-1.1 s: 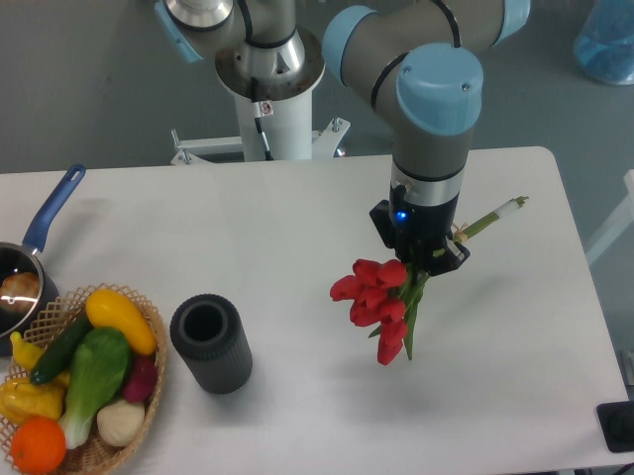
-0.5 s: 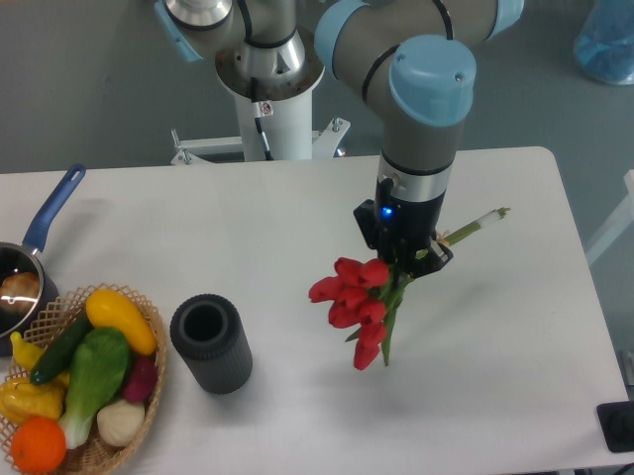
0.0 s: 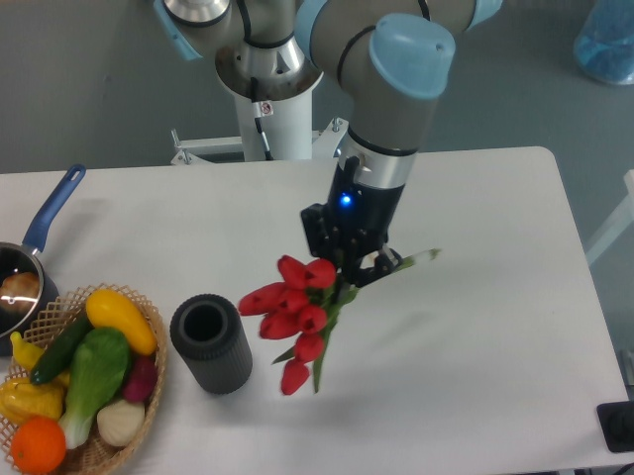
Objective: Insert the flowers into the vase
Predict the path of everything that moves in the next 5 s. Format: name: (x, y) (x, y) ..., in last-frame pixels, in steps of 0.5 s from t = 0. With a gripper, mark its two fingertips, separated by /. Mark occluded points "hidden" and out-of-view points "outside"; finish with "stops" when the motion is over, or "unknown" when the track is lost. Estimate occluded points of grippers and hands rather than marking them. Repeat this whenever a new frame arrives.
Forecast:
red tulip bouquet: (309, 311) (235, 309) (161, 307) (158, 287) (154, 268) (147, 267) (137, 275) (142, 291) (154, 309) (158, 315) (163, 321)
gripper: (330, 294)/(328, 292) (269, 309)/(267, 308) (196, 299)/(193, 296) (189, 279)/(182, 271) (185, 265)/(180, 260) (182, 268)/(180, 266) (160, 274)/(160, 274) (166, 291)/(166, 291) (177, 309)/(177, 309) (179, 310)/(178, 308) (182, 314)/(180, 311)

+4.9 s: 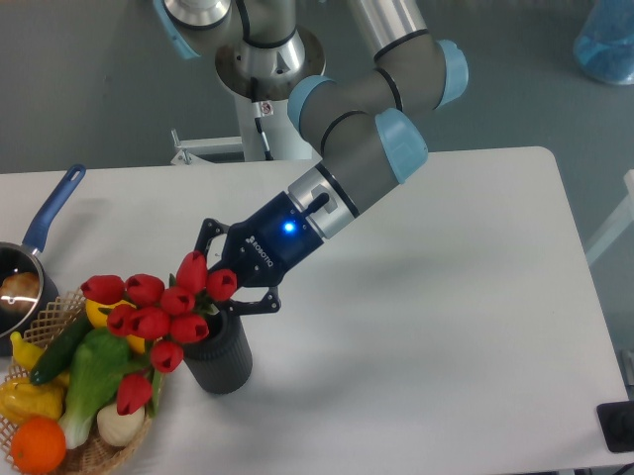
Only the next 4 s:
red tulip bouquet: (162, 321) (170, 329) (175, 332) (178, 329) (196, 315) (190, 309) stops
gripper: (182, 313)/(180, 311) (190, 324)/(187, 320) (200, 331)/(190, 320) (205, 333)/(191, 316) (232, 342)/(188, 290) (239, 337)/(194, 286) (287, 316)/(234, 273) (363, 285)/(304, 257) (422, 270)/(363, 246)

